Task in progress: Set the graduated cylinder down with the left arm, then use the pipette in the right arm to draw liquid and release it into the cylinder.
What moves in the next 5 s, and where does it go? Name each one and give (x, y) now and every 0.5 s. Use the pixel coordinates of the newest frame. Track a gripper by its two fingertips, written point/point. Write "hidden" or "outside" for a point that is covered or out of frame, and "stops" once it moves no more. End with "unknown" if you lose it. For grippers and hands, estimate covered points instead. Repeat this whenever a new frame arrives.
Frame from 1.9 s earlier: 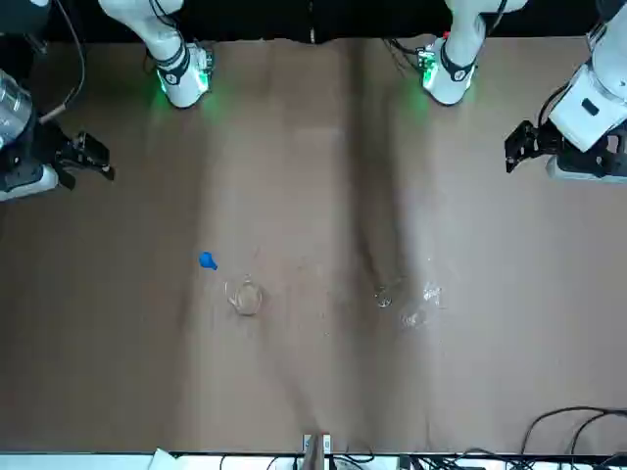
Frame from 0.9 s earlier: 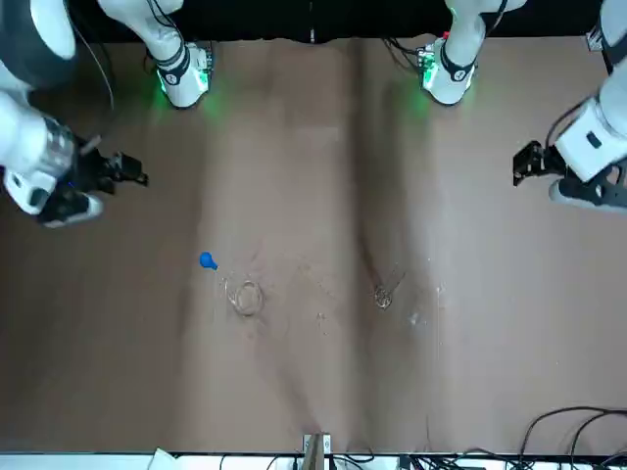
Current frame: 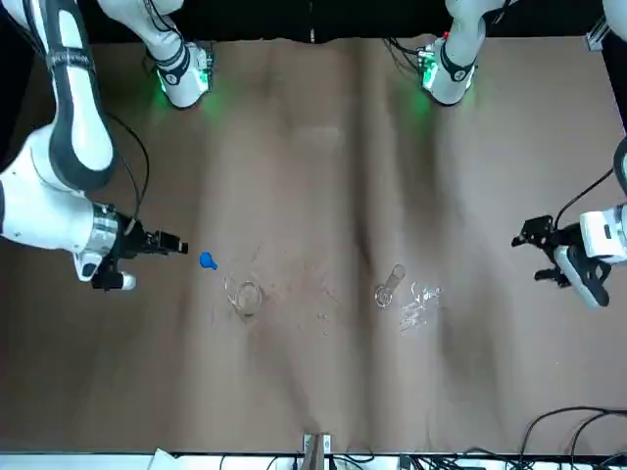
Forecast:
clear graduated cylinder: (390, 286) (390, 286) (390, 286) (390, 286) (390, 286) (390, 286) (390, 286) (390, 287) (387, 287) (369, 285) (335, 281)
left gripper: (187, 246)/(186, 253) (198, 253)/(201, 260) (207, 259)/(210, 265) (211, 261)/(210, 265) (211, 261)/(210, 266) (210, 261)/(209, 266) (209, 261)/(208, 266) (207, 261)/(206, 266) (211, 260)/(209, 266) (215, 258)/(213, 264) (219, 256)/(216, 262)
right gripper: (512, 244)/(535, 277) (488, 262)/(501, 300) (457, 270)/(462, 311) (423, 268)/(425, 306) (407, 271)/(409, 306) (391, 275)/(393, 307) (382, 278)/(384, 305) (381, 283)/(382, 301) (379, 286)/(380, 300) (362, 285)/(363, 298) (328, 280)/(329, 293)

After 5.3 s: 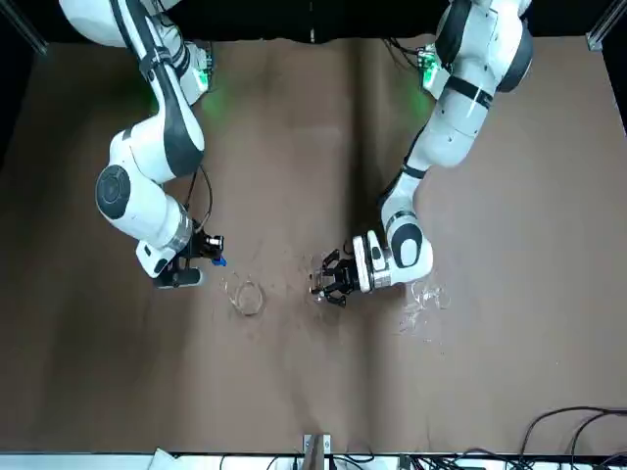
glass pipette with blue bulb: (230, 275) (231, 275) (232, 275) (231, 276) (230, 277) (229, 278) (228, 279) (226, 278) (224, 274) (222, 270) (220, 266)
left gripper: (220, 256)/(218, 261) (221, 256)/(218, 262) (222, 256)/(219, 262) (221, 258)/(218, 264) (219, 260)/(216, 265) (217, 261)/(214, 267) (216, 261)/(213, 267) (212, 260)/(209, 266) (207, 255)/(204, 261) (204, 250)/(201, 256) (200, 247)/(197, 252)
right gripper: (311, 277)/(312, 291) (314, 273)/(317, 299) (317, 270)/(322, 306) (354, 275)/(361, 314) (396, 281)/(405, 322) (432, 266)/(449, 302) (463, 226)/(484, 242) (497, 190)/(504, 193) (511, 182)/(513, 190) stops

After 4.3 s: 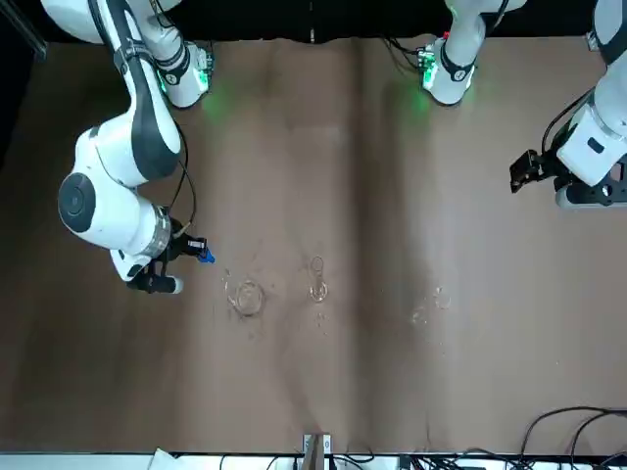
glass pipette with blue bulb: (223, 271) (221, 268) (218, 264) (217, 261) (219, 256) (223, 251) (236, 242) (245, 236) (256, 228) (270, 229) (278, 228)
left gripper: (206, 252)/(203, 258) (202, 248)/(199, 254) (198, 245)/(195, 251) (195, 241)/(192, 247) (196, 235)/(193, 242) (199, 229)/(196, 236) (212, 218)/(209, 225) (221, 212)/(218, 219) (232, 205)/(229, 212) (246, 204)/(242, 211) (253, 203)/(249, 210)

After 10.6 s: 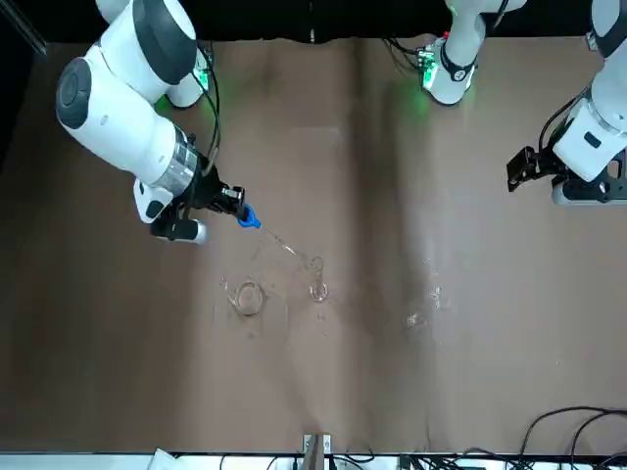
glass pipette with blue bulb: (271, 236) (255, 245) (218, 257) (212, 261) (205, 266) (212, 268) (220, 270) (227, 272) (230, 274) (231, 275) (225, 276)
left gripper: (248, 212)/(243, 218) (230, 219)/(225, 225) (192, 233)/(187, 240) (187, 240)/(182, 247) (181, 248)/(177, 254) (193, 249)/(189, 255) (204, 250)/(200, 256) (215, 251)/(210, 257) (220, 253)/(215, 258) (226, 252)/(215, 263) (223, 251)/(207, 267)

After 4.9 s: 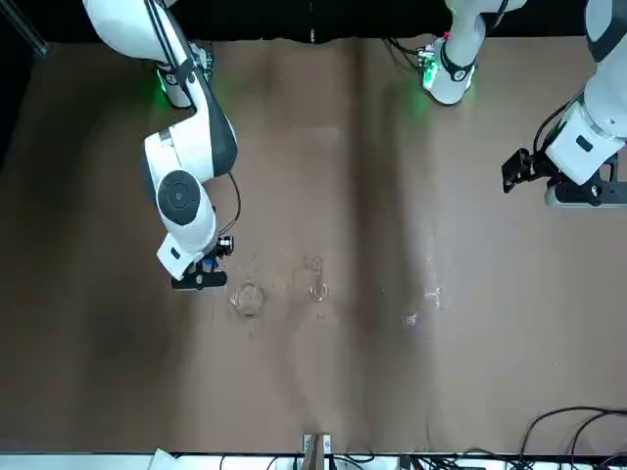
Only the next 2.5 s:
left gripper: (228, 251)/(208, 267) (209, 253)/(204, 267) (152, 227)/(153, 242) (107, 199)/(112, 216) (93, 171)/(98, 191) (85, 157)/(91, 177)

